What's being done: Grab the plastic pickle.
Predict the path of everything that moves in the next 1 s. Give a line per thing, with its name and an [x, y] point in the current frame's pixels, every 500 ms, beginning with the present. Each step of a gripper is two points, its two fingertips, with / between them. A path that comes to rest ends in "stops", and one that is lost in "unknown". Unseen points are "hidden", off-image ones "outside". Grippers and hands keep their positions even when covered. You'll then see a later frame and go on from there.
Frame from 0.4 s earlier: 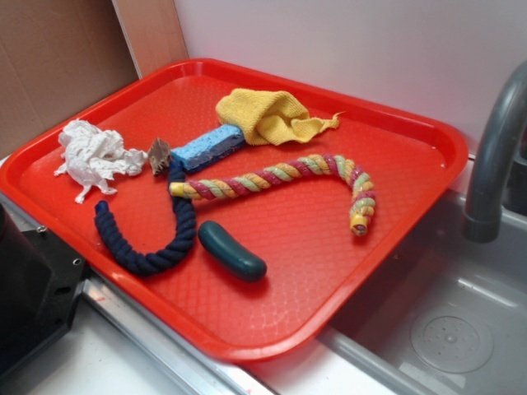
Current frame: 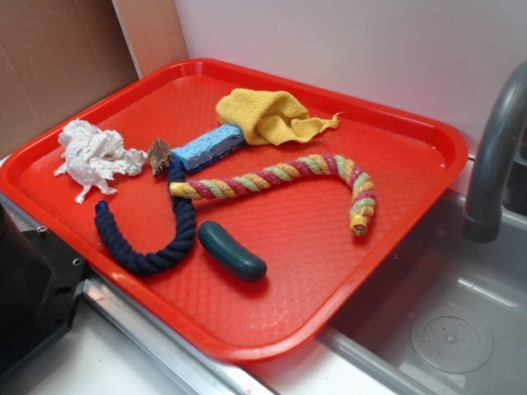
robot's right gripper: outside [170, 126]/[189, 181] [234, 233]/[208, 287]

